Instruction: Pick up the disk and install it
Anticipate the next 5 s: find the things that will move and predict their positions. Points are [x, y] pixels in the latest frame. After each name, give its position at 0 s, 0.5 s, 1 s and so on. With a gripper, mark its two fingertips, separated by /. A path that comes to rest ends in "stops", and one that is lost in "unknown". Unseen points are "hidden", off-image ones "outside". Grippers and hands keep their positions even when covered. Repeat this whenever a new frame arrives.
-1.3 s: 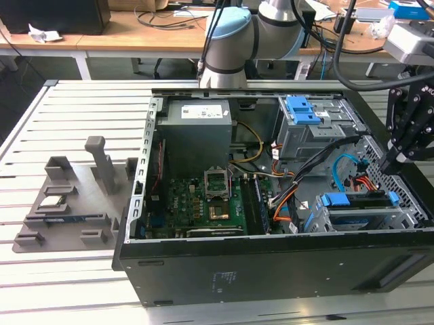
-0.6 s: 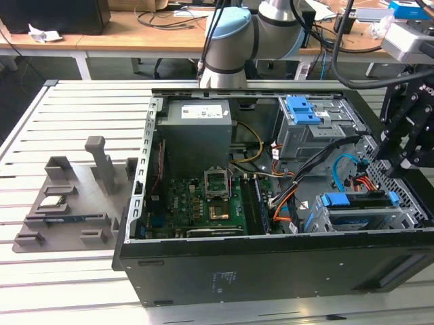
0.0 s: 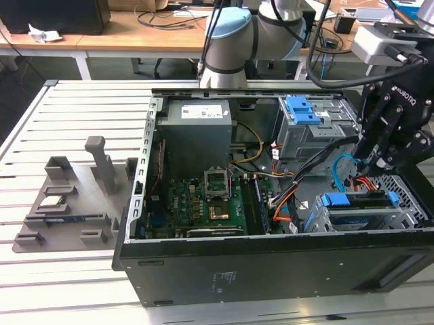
blue SATA cable: [348, 168] [348, 168] [348, 169] [349, 174] [350, 177] stops
gripper: [359, 157]/[369, 173] [355, 159]/[366, 176] [359, 166]/[361, 169] [364, 176]/[366, 180] [362, 183]/[364, 186] [361, 186]/[363, 189] [359, 188]/[361, 191] stops

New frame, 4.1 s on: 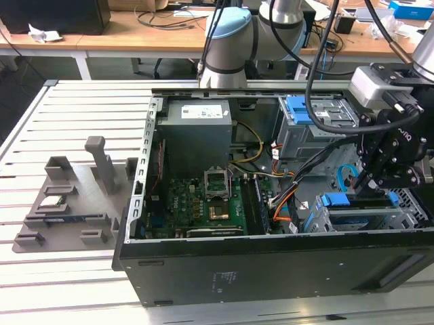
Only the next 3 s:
gripper: [358, 188]/[360, 192] [357, 189]/[359, 192] [359, 189]/[361, 193] [357, 187]/[362, 195] [367, 176]/[369, 179] [373, 170]/[373, 170] [374, 168]/[374, 169]

